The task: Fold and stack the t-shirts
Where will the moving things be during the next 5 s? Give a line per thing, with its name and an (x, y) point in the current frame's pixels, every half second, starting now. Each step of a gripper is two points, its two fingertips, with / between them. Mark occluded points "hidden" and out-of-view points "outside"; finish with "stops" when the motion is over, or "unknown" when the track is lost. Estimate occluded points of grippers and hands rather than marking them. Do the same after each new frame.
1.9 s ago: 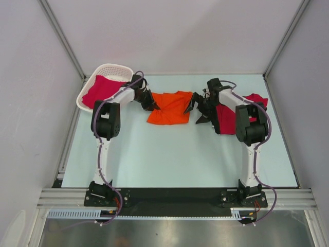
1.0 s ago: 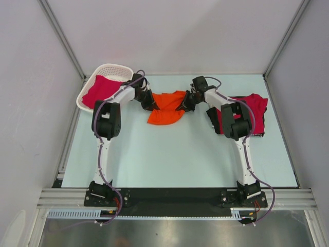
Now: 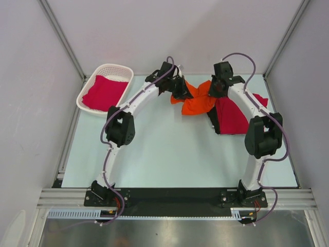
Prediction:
orange t-shirt: (196, 99) (209, 89) (222, 95) (236, 103) (242, 107) stops
robot's left gripper: (192, 99)/(192, 99) (208, 89)/(208, 89) (216, 93)/(216, 93) (225, 101)/(225, 100) (214, 112)/(223, 104) (205, 112)/(215, 105) (206, 115)/(216, 108) (196, 122)/(207, 116) (190, 123)/(201, 118) (187, 120)/(198, 114) (187, 120)/(198, 114)
robot's right gripper: (212, 95)/(212, 95) (224, 85)/(224, 85) (236, 91)/(236, 91) (249, 99)/(249, 99) (263, 111)/(263, 111) (253, 107)/(265, 116) (247, 90)/(264, 99) (224, 123)/(236, 126) (226, 127)/(237, 128) (229, 123)/(233, 123) (233, 123)/(235, 123)

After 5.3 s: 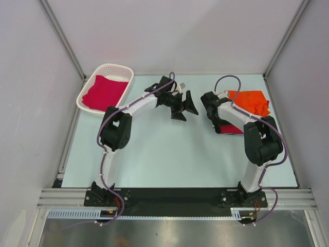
orange t-shirt: (243, 108) (241, 108) (239, 110) (238, 110) (238, 110) (238, 110) stops
robot's left gripper: (187, 120)/(198, 114) (187, 120)/(198, 115) (185, 121)/(197, 115) (184, 124)/(195, 118) (183, 125)/(195, 119) (182, 126)/(194, 121) stops
robot's right gripper: (233, 123)/(233, 123) (224, 124)/(224, 124) (212, 130)/(229, 127) (242, 104)/(242, 104) (239, 108)/(239, 108) (240, 111)/(240, 111) (232, 66)/(232, 66) (203, 88)/(203, 88) (196, 97)/(196, 97) (197, 93)/(197, 93) (224, 77)/(224, 77)

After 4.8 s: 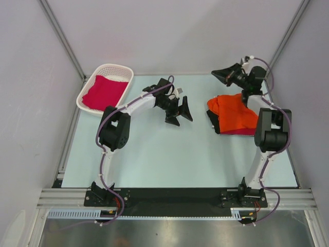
orange t-shirt: (236, 113) (237, 113) (237, 111) (236, 111) (237, 111) (238, 112) (239, 112) (239, 112) (248, 111) (258, 110) (262, 110)
folded crimson t-shirt: (241, 115) (241, 115) (241, 115) (241, 115) (241, 115) (241, 115) (241, 115) (241, 115) (250, 115) (260, 115) (263, 115)
folded black t-shirt: (237, 116) (237, 116) (237, 116) (237, 116) (237, 116) (237, 116) (237, 116) (238, 116) (246, 116) (256, 116) (259, 116)
robot's left gripper: (180, 125)/(192, 120) (180, 125)/(192, 120) (177, 129)/(190, 124) (177, 129)/(189, 125) (174, 116)/(175, 116) (158, 114)/(158, 114) (158, 114)/(158, 114) (158, 115)/(158, 115) (159, 116)/(159, 116) (159, 116)/(159, 116) (157, 116)/(162, 116)
robot's right gripper: (212, 72)/(212, 72) (235, 93)/(235, 93) (234, 97)/(234, 97) (235, 90)/(235, 90) (198, 72)/(200, 73) (189, 119)/(189, 119) (199, 124)/(199, 124) (210, 119)/(210, 119) (215, 119)/(215, 119) (231, 121)/(231, 121) (233, 121)/(233, 121)

